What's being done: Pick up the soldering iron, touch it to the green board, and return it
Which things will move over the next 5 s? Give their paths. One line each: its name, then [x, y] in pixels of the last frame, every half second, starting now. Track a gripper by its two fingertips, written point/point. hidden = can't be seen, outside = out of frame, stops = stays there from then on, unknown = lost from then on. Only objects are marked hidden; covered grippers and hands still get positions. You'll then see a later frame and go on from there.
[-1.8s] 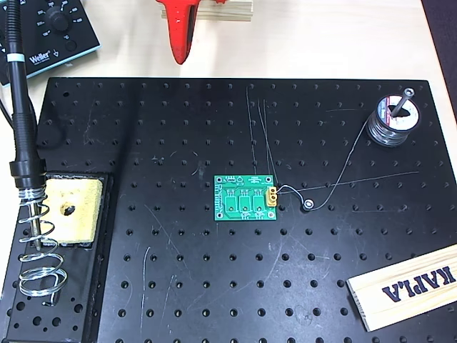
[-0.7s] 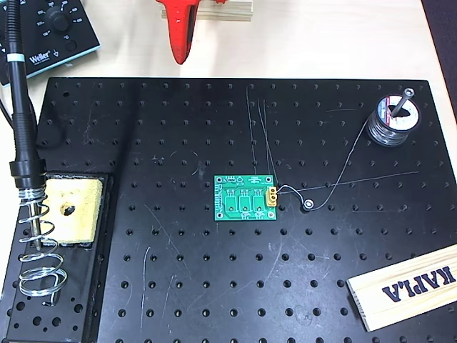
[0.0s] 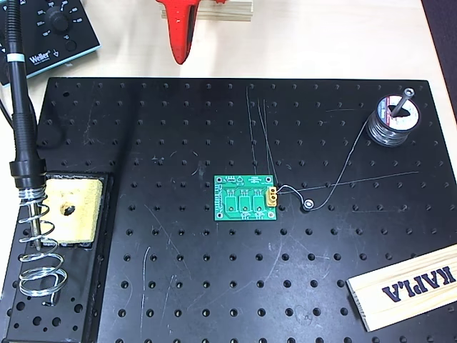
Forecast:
black soldering iron: [23, 114] [23, 114] [23, 114] [23, 114] [23, 114] [23, 114] [23, 114] [23, 114] [17, 116] [23, 101] [40, 74]
gripper: [181, 61]/[181, 61] [181, 61]/[181, 61] [177, 50]/[177, 50] [164, 40]/[164, 40] [123, 87]/[109, 91] [85, 121]/[60, 136] [46, 136]/[21, 150] [27, 133]/[3, 145] [21, 144]/[11, 149] [13, 143]/[7, 146] outside

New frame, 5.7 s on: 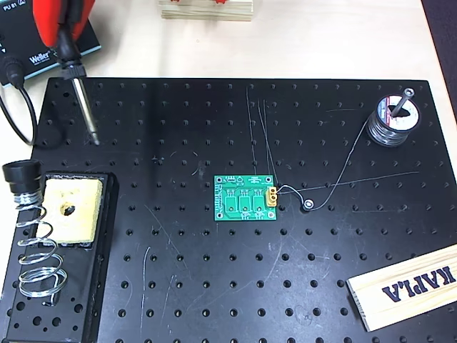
black soldering iron: [63, 37] [143, 61] [177, 67] [191, 78] [195, 85] [193, 81] [191, 79] [195, 97] [195, 108] stops
gripper: [61, 45]/[57, 46] [153, 85]/[150, 86] [194, 93]/[192, 95] [206, 101]/[205, 104] [209, 110]/[207, 113] [208, 109]/[206, 111] [204, 105]/[202, 108] [210, 121]/[208, 124] [211, 133]/[209, 136] stops

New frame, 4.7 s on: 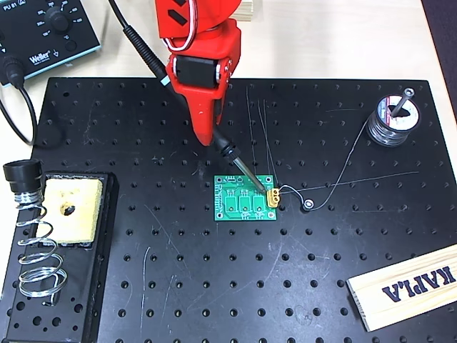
black soldering iron: [196, 111] [196, 111] [194, 110] [192, 109] [190, 108] [174, 104] [177, 118] [187, 125] stops
gripper: [213, 134]/[211, 137] [214, 134]/[212, 137] [214, 134]/[212, 137] [214, 134]/[212, 137] [204, 129]/[202, 131] [190, 125]/[188, 128] [194, 145]/[192, 148] [207, 148]/[206, 151] stops

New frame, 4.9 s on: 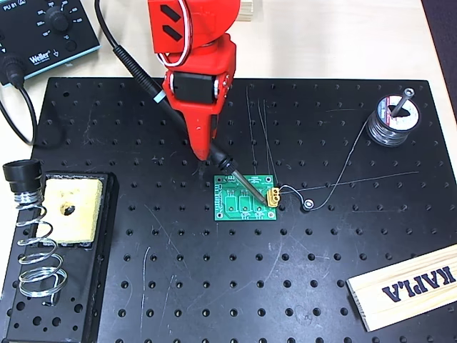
black soldering iron: [191, 126] [191, 126] [191, 126] [191, 126] [144, 104] [81, 56] [25, 31] [3, 38] [2, 59] [10, 77] [21, 94]
gripper: [207, 148]/[205, 151] [207, 148]/[205, 151] [207, 148]/[205, 151] [207, 148]/[205, 151] [165, 136]/[163, 139] [88, 70]/[83, 72] [11, 29]/[4, 29] outside outside [6, 93]/outside [56, 137]/[49, 139]

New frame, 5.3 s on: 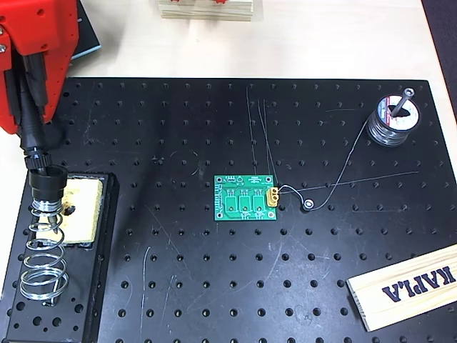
black soldering iron: [28, 104] [25, 104] [23, 103] [20, 103] [20, 104] [5, 117] [4, 122] [31, 120] [27, 117] stops
gripper: [63, 144]/[57, 146] [84, 144]/[67, 154] [87, 146]/[69, 157] [47, 117]/[14, 133] [23, 108]/outside [10, 134]/[4, 136] [22, 149]/[17, 151] [69, 162]/[52, 171] [83, 159]/[55, 174] [40, 143]/[7, 158] [152, 126]/[152, 126]

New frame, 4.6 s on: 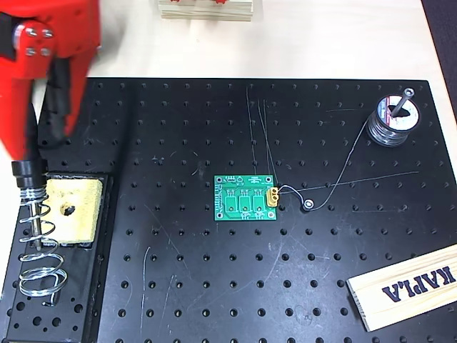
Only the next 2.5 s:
gripper: [56, 146]/[28, 159] [169, 102]/[167, 104] [190, 69]/[190, 69] [190, 63]/[190, 63] [182, 62]/[182, 62] [183, 61]/[183, 61]

